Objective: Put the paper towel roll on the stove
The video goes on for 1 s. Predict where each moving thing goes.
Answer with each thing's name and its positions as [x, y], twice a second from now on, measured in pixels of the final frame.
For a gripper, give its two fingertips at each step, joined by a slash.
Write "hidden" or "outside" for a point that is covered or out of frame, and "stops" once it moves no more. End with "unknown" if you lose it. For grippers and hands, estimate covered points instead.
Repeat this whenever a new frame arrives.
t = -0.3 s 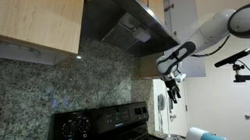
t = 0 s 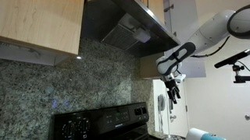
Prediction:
gripper: [179, 98]/[175, 103] [179, 99]/[175, 104] [173, 109]/[173, 117]

